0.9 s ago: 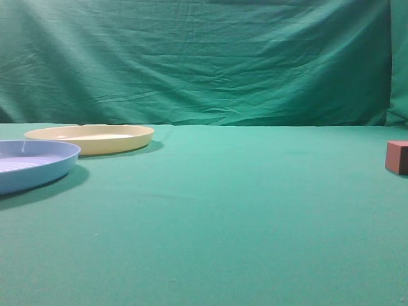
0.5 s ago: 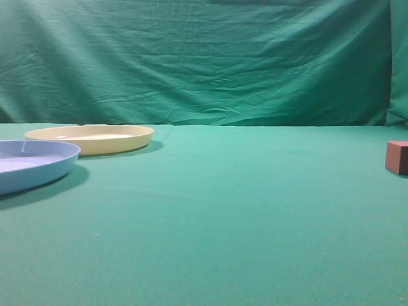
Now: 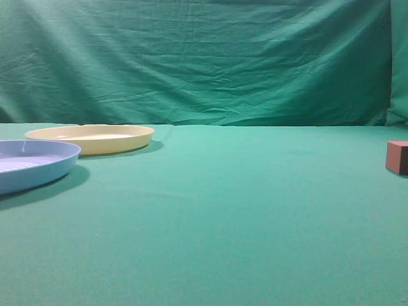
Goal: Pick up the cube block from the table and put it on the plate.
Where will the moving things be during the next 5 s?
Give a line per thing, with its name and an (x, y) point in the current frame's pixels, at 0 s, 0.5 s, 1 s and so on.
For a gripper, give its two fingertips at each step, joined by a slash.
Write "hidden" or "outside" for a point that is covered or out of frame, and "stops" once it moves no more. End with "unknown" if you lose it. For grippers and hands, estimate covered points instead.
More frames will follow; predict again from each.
red-brown cube block: (400, 157) (400, 157) (400, 157) (400, 157) (400, 157) (379, 137) (279, 86) (114, 101) (103, 132) stops
robot's right gripper: outside outside outside outside (403, 130)/outside outside (255, 53)/(271, 54) (101, 103)/(116, 102) (76, 116)/(118, 112) (141, 18)/(145, 19) outside

